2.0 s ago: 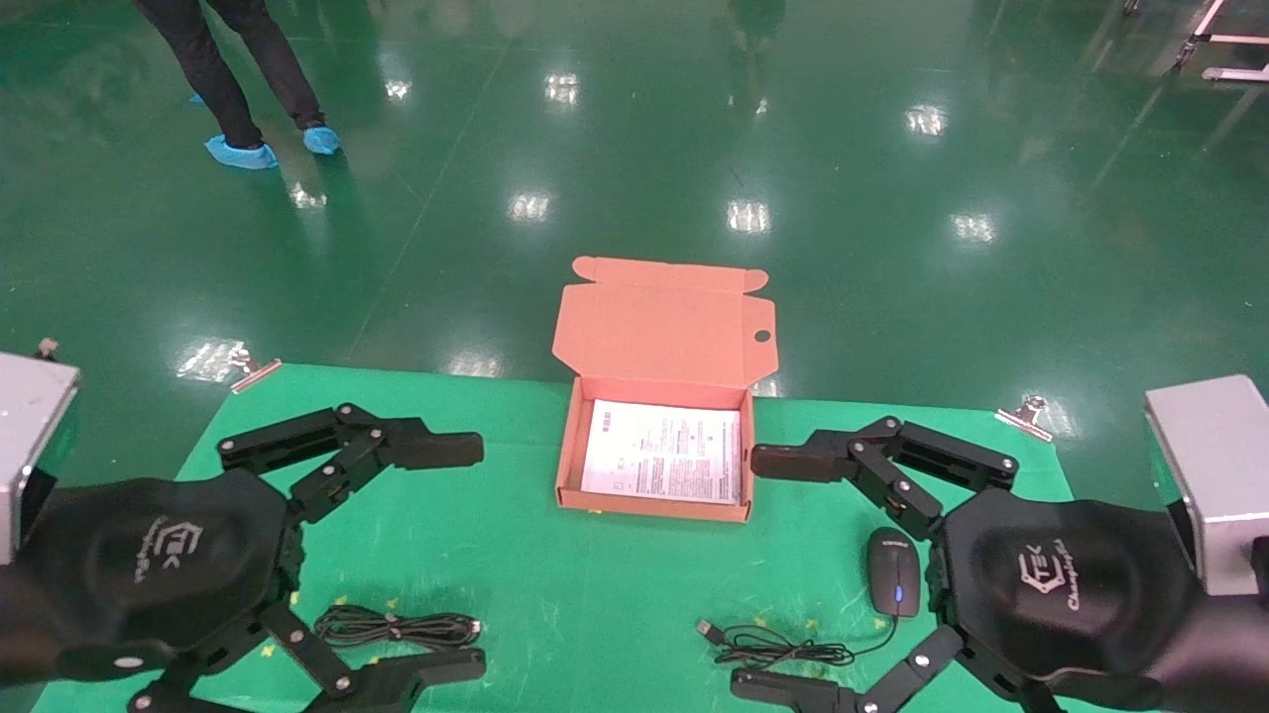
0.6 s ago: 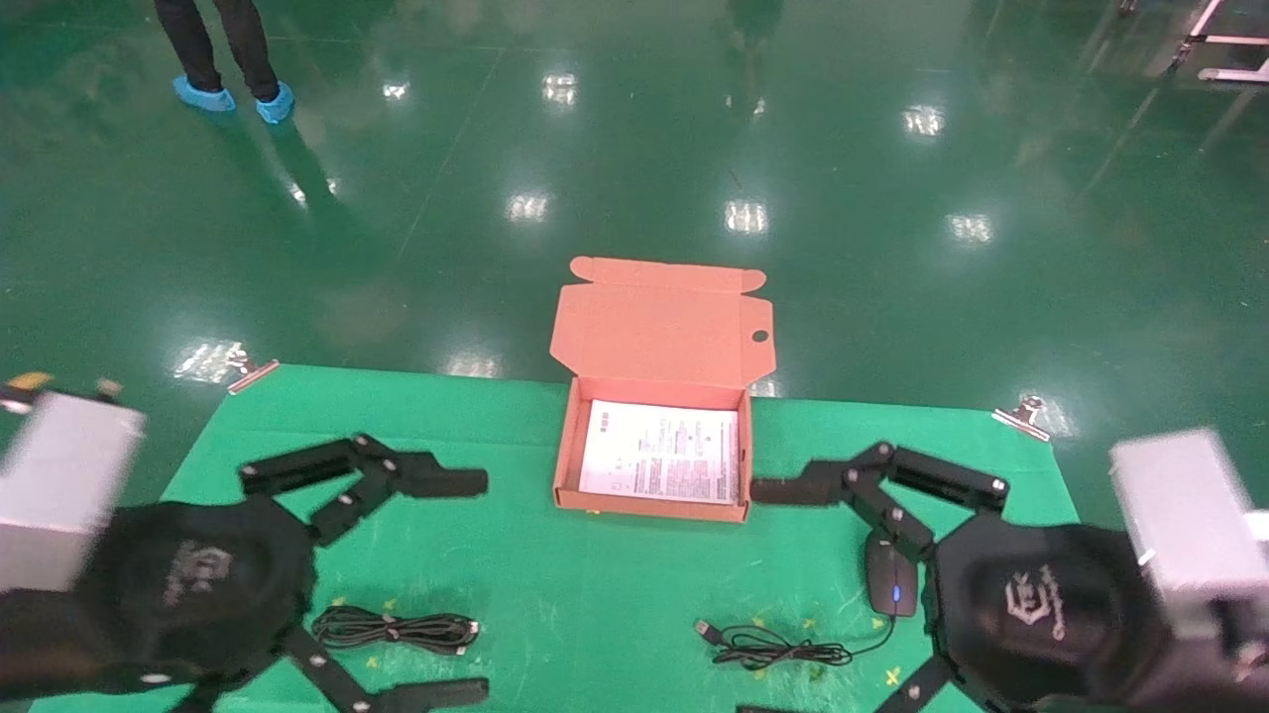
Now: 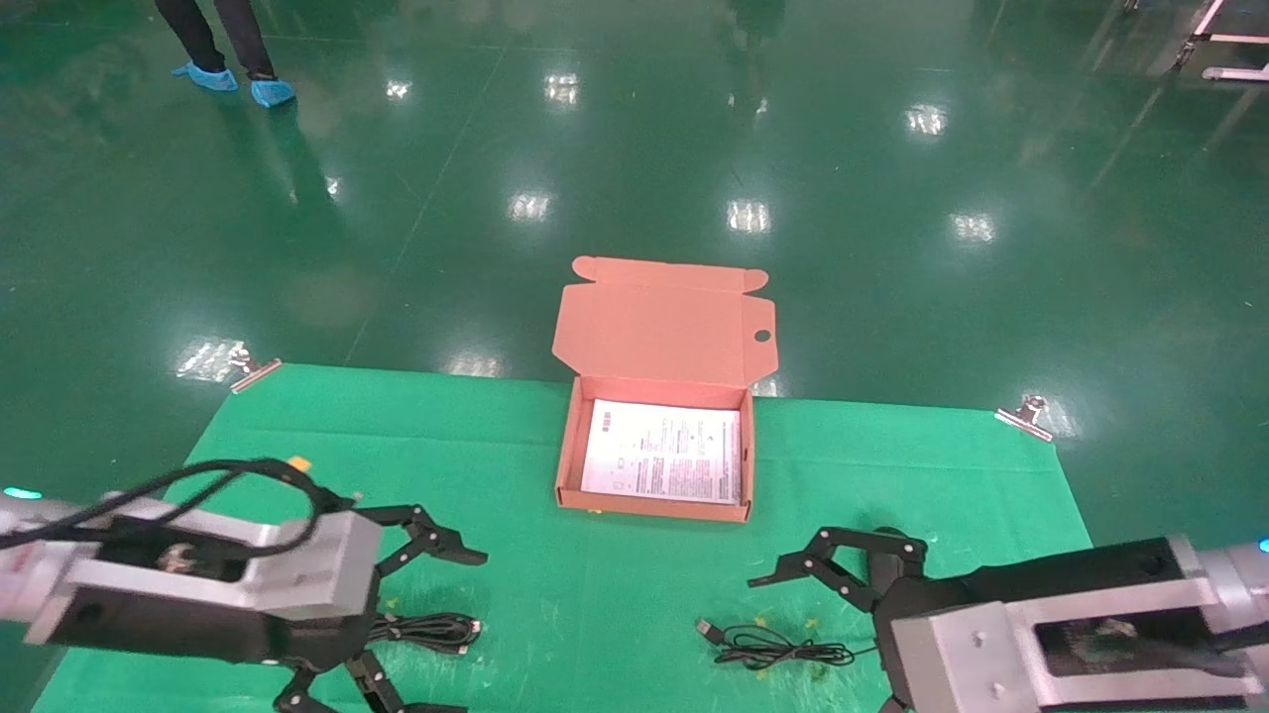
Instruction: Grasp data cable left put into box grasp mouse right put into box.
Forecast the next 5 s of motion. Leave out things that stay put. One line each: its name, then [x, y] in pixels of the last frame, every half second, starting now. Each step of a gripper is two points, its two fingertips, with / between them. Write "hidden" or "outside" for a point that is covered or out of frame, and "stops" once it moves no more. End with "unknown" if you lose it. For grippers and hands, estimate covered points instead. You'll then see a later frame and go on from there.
coiled black data cable: [397, 630] [397, 630] [397, 630] [397, 630] [397, 630] [397, 630] [397, 630] [398, 630] [400, 627] [391, 533] [412, 401]
black wired mouse: [892, 572] [892, 572] [892, 572] [892, 572] [892, 572] [892, 572] [892, 572] [892, 572] [892, 572] [892, 522] [820, 411]
robot's left gripper: [455, 710]/[477, 587] [400, 701]/[434, 602] [381, 687]/[413, 599] [386, 678]/[408, 596] [389, 678]/[400, 600] [390, 676]/[398, 598] [392, 671]/[400, 600] [397, 662]/[402, 611] [401, 647]/[403, 628] [394, 561]/[395, 551] [419, 405]/[419, 395]
robot's right gripper: outside/[765, 610] outside/[802, 634] [874, 710]/[820, 626] outside/[818, 638] outside/[810, 635] [844, 696]/[807, 620] [839, 692]/[806, 623] [831, 681]/[808, 635] [820, 663]/[814, 649] [835, 537]/[833, 532] [797, 309]/[797, 303]

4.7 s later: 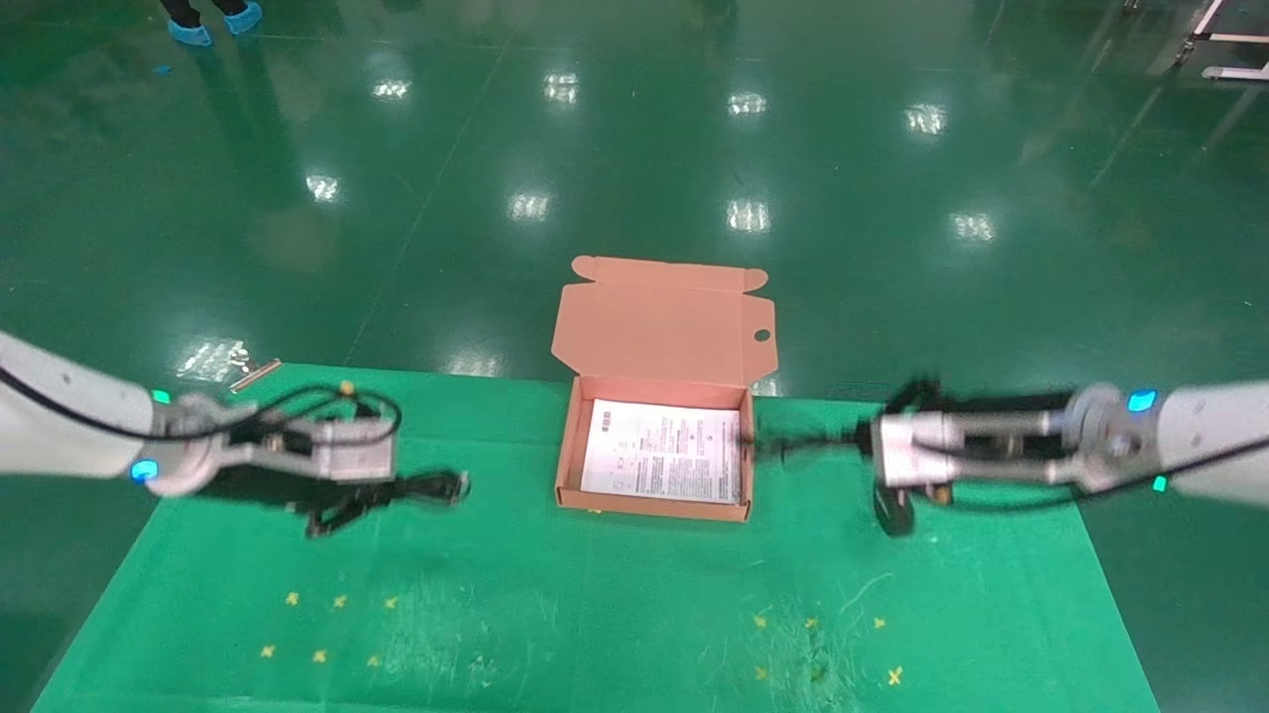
coiled black data cable: [387, 487] [429, 344] [453, 257] [441, 279] [412, 329] [393, 357] [393, 358] [393, 358] [395, 359] [441, 367] [539, 385]
black wired mouse: [892, 497] [772, 354] [701, 265] [682, 290] [651, 353] [637, 403] [609, 456] [624, 475] [627, 475] [643, 475] [644, 475]
robot's left gripper: [397, 493]/[398, 483] [435, 359]/[436, 349] [455, 278]/[454, 267] [449, 280]/[449, 269] [416, 335]/[416, 325] [388, 372]/[388, 363] [386, 375]/[386, 365] [386, 375]/[386, 365] [386, 375]/[386, 366] [439, 382]/[439, 373] [543, 393]/[543, 384]
robot's right gripper: [835, 438]/[835, 432] [757, 244]/[757, 237] [684, 155]/[684, 148] [667, 165]/[667, 159] [634, 235]/[634, 229] [611, 323]/[610, 318] [599, 387]/[600, 382] [628, 418]/[629, 413] [631, 426]/[632, 419] [659, 402]/[663, 376] [759, 362]/[770, 304]

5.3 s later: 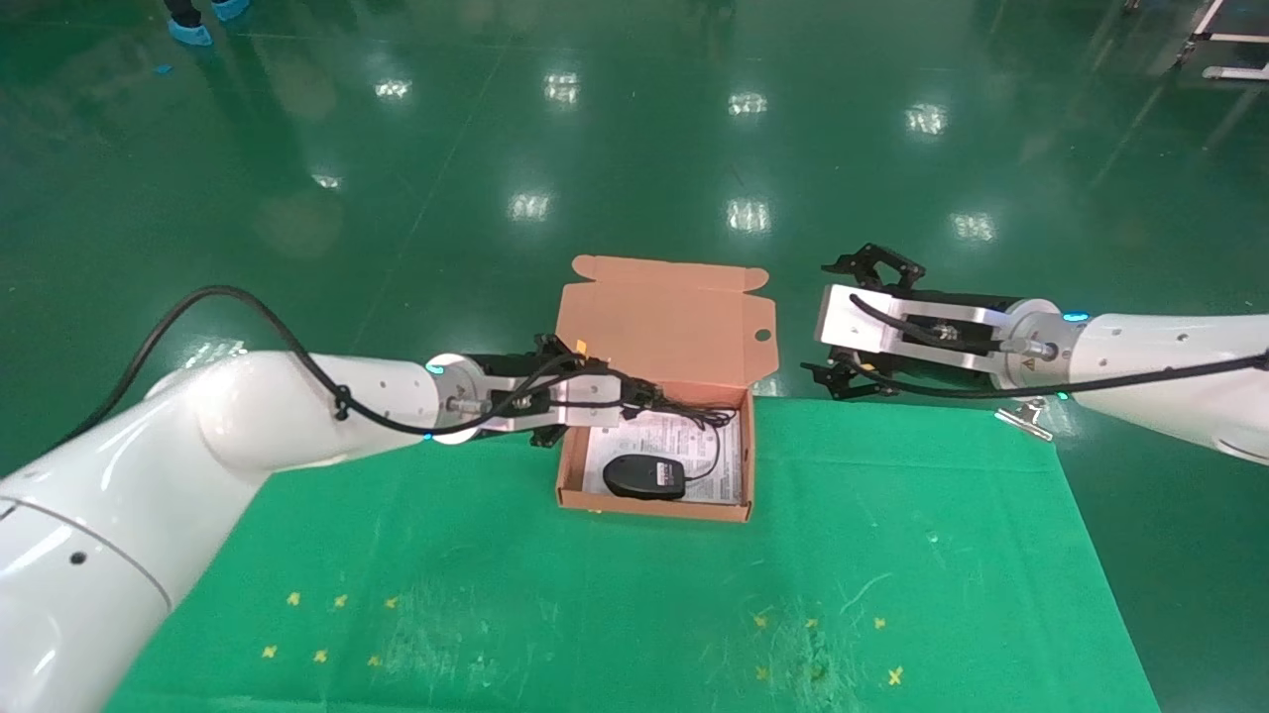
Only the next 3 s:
coiled black data cable: [589, 398] [634, 420] [641, 425] [642, 439] stops
robot's left gripper: [585, 400]/[586, 392] [630, 417]/[631, 408] [640, 425]/[641, 416] [635, 423]/[637, 404] [590, 341]/[589, 293] [582, 379]/[566, 308] [593, 430]/[564, 352]
robot's right gripper: [806, 361]/[820, 290] [848, 361]/[867, 283] [856, 363]/[877, 283] [856, 361]/[876, 281] [855, 306]/[875, 220] [814, 353]/[839, 267] [765, 426]/[795, 338]

